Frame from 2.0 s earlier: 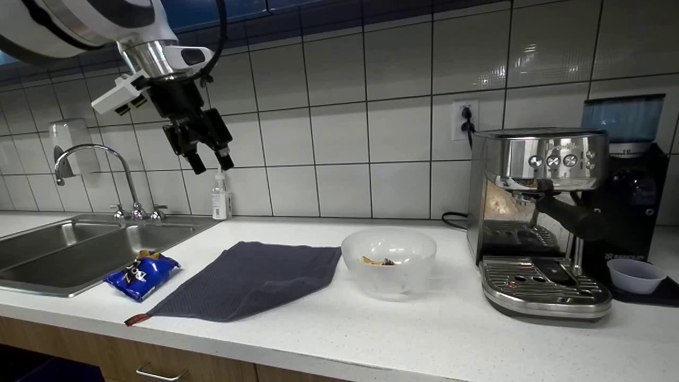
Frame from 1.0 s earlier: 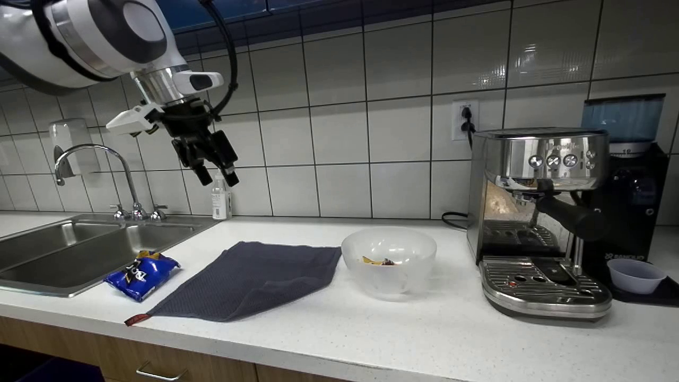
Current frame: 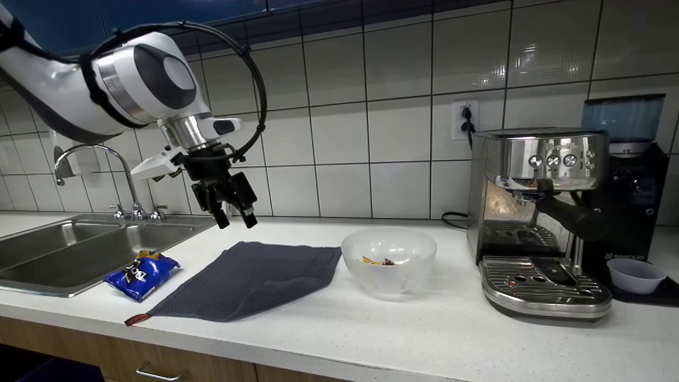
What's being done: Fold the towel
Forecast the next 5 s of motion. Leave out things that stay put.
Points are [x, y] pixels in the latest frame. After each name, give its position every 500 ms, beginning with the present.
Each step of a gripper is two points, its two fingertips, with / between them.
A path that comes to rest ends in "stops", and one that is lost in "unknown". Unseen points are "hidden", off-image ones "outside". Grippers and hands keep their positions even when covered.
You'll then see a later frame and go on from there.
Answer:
gripper: [252, 225]/[225, 227] [258, 246]/[230, 248] [264, 262]/[235, 265] [262, 280]/[233, 284] [265, 289]/[238, 293] [271, 295]/[245, 298] [279, 296]/[253, 299] [285, 294]/[260, 298] [286, 296]/[261, 299] [283, 302]/[268, 304] [274, 305]/[273, 305]

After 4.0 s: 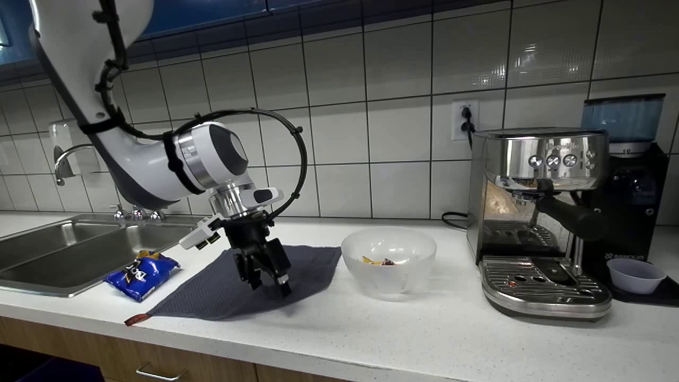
dark blue towel: [253, 279] [253, 280] [253, 280] [251, 279] [249, 277] [246, 275] [244, 273] [241, 270] [240, 268] stops
gripper: [286, 296]/[261, 299] [283, 302]/[268, 304] [274, 305]/[273, 305] [272, 296]/[272, 296] [263, 281]/[263, 281] [253, 266]/[252, 266] [251, 254]/[251, 254] [245, 250]/[244, 251] [243, 246]/[243, 247] [240, 244]/[239, 244] [238, 240]/[237, 241]

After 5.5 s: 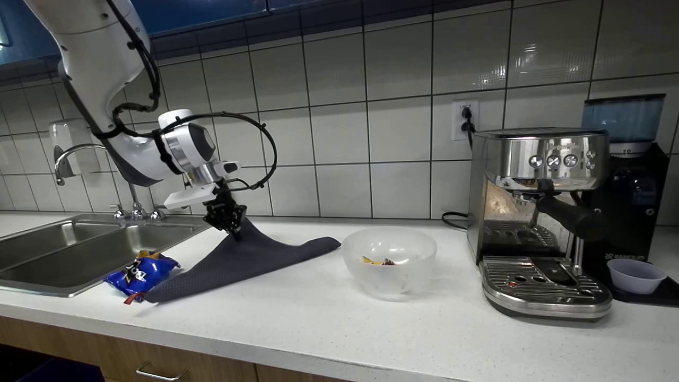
gripper: [239, 240]/[238, 240] [239, 242]/[238, 242] [243, 242]/[234, 244] [250, 237]/[227, 240] [261, 231]/[235, 234] [272, 235]/[248, 236] [289, 237]/[266, 236] [301, 242]/[281, 239] [312, 246]/[295, 242] [324, 247]/[310, 242] [331, 246]/[319, 241]

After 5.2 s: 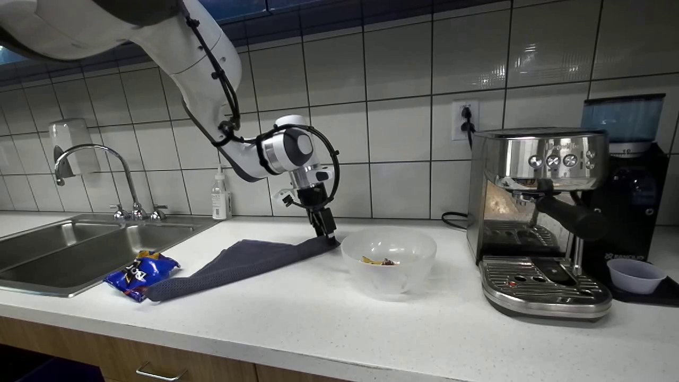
dark blue towel: [243, 264] [243, 264] [243, 264] [243, 263] [242, 262] [239, 261] [236, 262] [231, 262] [227, 263] [221, 264] [217, 266]
gripper: [334, 246]/[321, 240] [337, 247]/[327, 242] [334, 248]/[331, 247] [331, 244]/[331, 243] [324, 236]/[323, 236] [309, 232]/[309, 232] [291, 228]/[290, 228] [271, 226]/[270, 226] [253, 226]/[253, 226] [237, 230]/[236, 230] [225, 233]/[225, 233]

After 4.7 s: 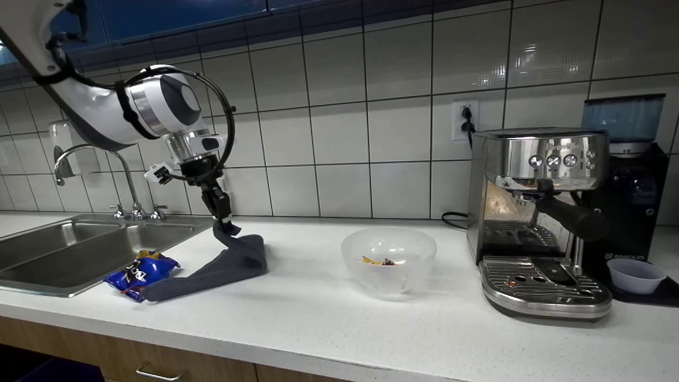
gripper: [230, 231]/[229, 231] [221, 234]/[221, 234] [214, 234]/[214, 234] [205, 235]/[205, 235] [199, 238]/[198, 238] [197, 240]/[196, 240] [201, 239]/[191, 239] [202, 233]/[186, 234] [210, 230]/[194, 230] [225, 226]/[208, 226] [241, 221]/[221, 221]

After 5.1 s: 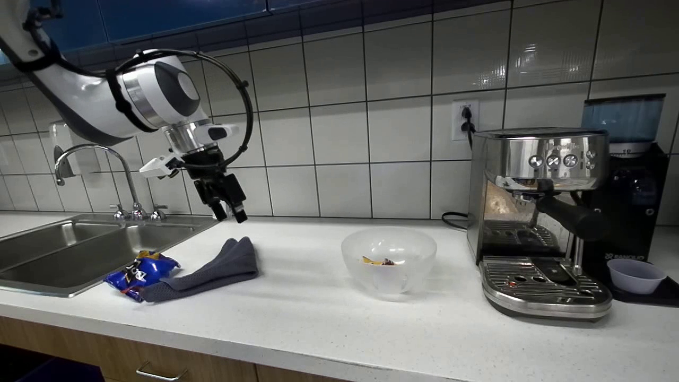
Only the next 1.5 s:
gripper: [243, 220]/[223, 220] [255, 216]/[230, 216] [261, 216]/[233, 215] [261, 217]/[233, 216]

